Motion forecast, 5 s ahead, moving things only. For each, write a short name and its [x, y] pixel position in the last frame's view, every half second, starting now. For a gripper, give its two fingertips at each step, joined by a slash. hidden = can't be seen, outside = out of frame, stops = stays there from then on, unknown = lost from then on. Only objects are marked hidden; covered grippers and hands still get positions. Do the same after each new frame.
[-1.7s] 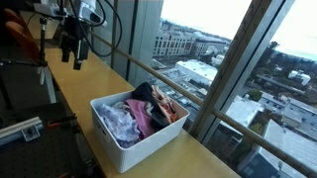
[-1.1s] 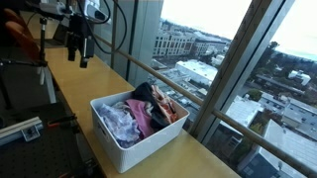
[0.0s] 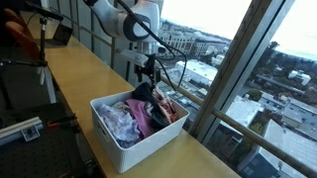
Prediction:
white plastic basket: [137, 128] [137, 128] [134, 128] [130, 129] [126, 129] stops
dark navy garment: [150, 105] [154, 113] [152, 113] [148, 112] [144, 110] [136, 73] [121, 35] [99, 32] [101, 61] [98, 82] [96, 92]
peach shirt with lettering: [164, 104] [167, 114] [164, 113] [160, 110] [155, 107] [153, 80] [139, 45] [115, 41] [116, 65] [114, 80] [110, 88]
pink garment: [140, 117] [140, 118] [136, 119] [131, 120] [127, 121] [130, 121] stops
lavender patterned garment: [118, 124] [118, 124] [115, 125] [111, 127] [107, 128] stops
beige cloth: [133, 109] [133, 110] [131, 110] [129, 109] [127, 109] [126, 101] [127, 98] stops
gripper: [153, 88]/[140, 82] [163, 110]/[151, 102] [154, 130]/[145, 121] [147, 125]/[143, 121] [142, 109]/[141, 108] [144, 67]/[144, 67] [131, 23]/[131, 23] [104, 27]/[104, 27] [109, 55]/[109, 55] [109, 66]/[104, 64] [131, 72]/[120, 69]

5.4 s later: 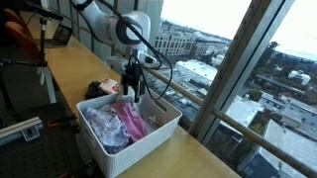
pink garment: [131, 121] [133, 126] [135, 130] [137, 124] [140, 115] [144, 80] [130, 45] [119, 49] [115, 63] [113, 76] [112, 83]
lavender patterned garment: [106, 129] [106, 131] [105, 132] [108, 125] [112, 115] [120, 77] [106, 40] [96, 44] [95, 64] [97, 84] [98, 93]
beige cloth: [127, 99] [126, 107] [125, 113] hidden hidden [134, 109] [132, 113] [130, 118] stops
gripper: [136, 101]/[126, 95] [124, 134]/[115, 124] [118, 148]/[110, 137] [118, 141]/[115, 137] [127, 111]/[127, 111] [134, 65]/[134, 65] [117, 24]/[117, 24] [103, 31]/[103, 31] [110, 47]/[107, 45] [126, 53]/[117, 48] [149, 81]/[137, 75]

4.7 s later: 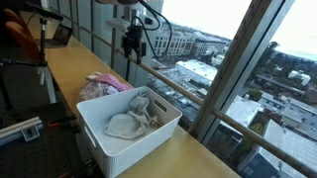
beige cloth: [130, 119] [130, 119] [130, 121] [130, 125] [131, 128] [137, 123] [146, 100] [140, 60] [106, 43] [97, 50] [100, 65]
gripper: [138, 63]/[127, 58] [152, 97]/[140, 90] [150, 120]/[139, 111] [145, 134]/[134, 124] [143, 134]/[138, 129] [143, 128]/[143, 128] [154, 95]/[154, 95] [148, 52]/[148, 52] [110, 31]/[110, 31] [100, 45]/[100, 45] [106, 55]/[102, 55]

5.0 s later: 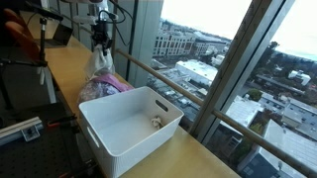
beige cloth: [100, 65] [100, 82] stops
gripper: [106, 55]/[102, 55] [136, 63]/[126, 60] [157, 90]/[144, 85] [162, 102]/[149, 97] [166, 110]/[152, 106] [171, 118]/[158, 114] [174, 123]/[161, 118] [170, 124]/[158, 118] [168, 112]/[155, 106] [159, 119]/[147, 113] [161, 118]/[150, 112]

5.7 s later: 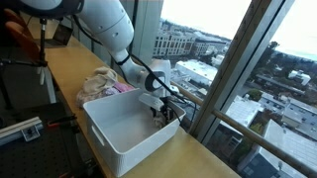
small off-white sock: [159, 122] [157, 122] [155, 121] [152, 96] [140, 69] [117, 61] [105, 70] [106, 73] [106, 75] stops
gripper: [166, 123]/[155, 117] [165, 124]/[159, 121] [158, 121]/[157, 121] [151, 97]/[151, 97] [146, 58]/[145, 58] [113, 53]/[113, 53] [103, 66]/[102, 66] [108, 73]/[105, 72] [114, 67]/[104, 65] [112, 55]/[100, 54] [113, 66]/[101, 63]

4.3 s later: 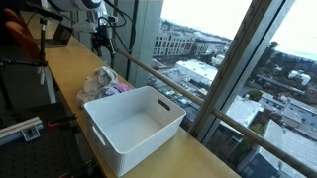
pink garment: [116, 86] [116, 86] [116, 86] [118, 87] [118, 88] [127, 79] [141, 63] [156, 48] [177, 47] [198, 48] [213, 49]
lavender patterned garment: [97, 95] [97, 95] [97, 96] [95, 98] [94, 98] [104, 89] [119, 75] [134, 60] [148, 60] [163, 61] [174, 62]
beige cloth: [100, 82] [100, 82] [99, 83] [96, 88] [95, 88] [105, 71] [121, 45] [138, 19] [151, 14] [165, 10] [176, 7]
small off-white sock: [106, 76] [106, 76] [106, 78] hidden [105, 85] [116, 67] [135, 36] [155, 6] hidden hidden hidden
gripper: [113, 58]/[101, 56] [112, 59]/[100, 57] [115, 77]/[103, 73] [110, 98]/[99, 92] [108, 98]/[100, 93] [110, 80]/[108, 79] [125, 53]/[123, 52] [149, 15]/[147, 15] outside outside outside

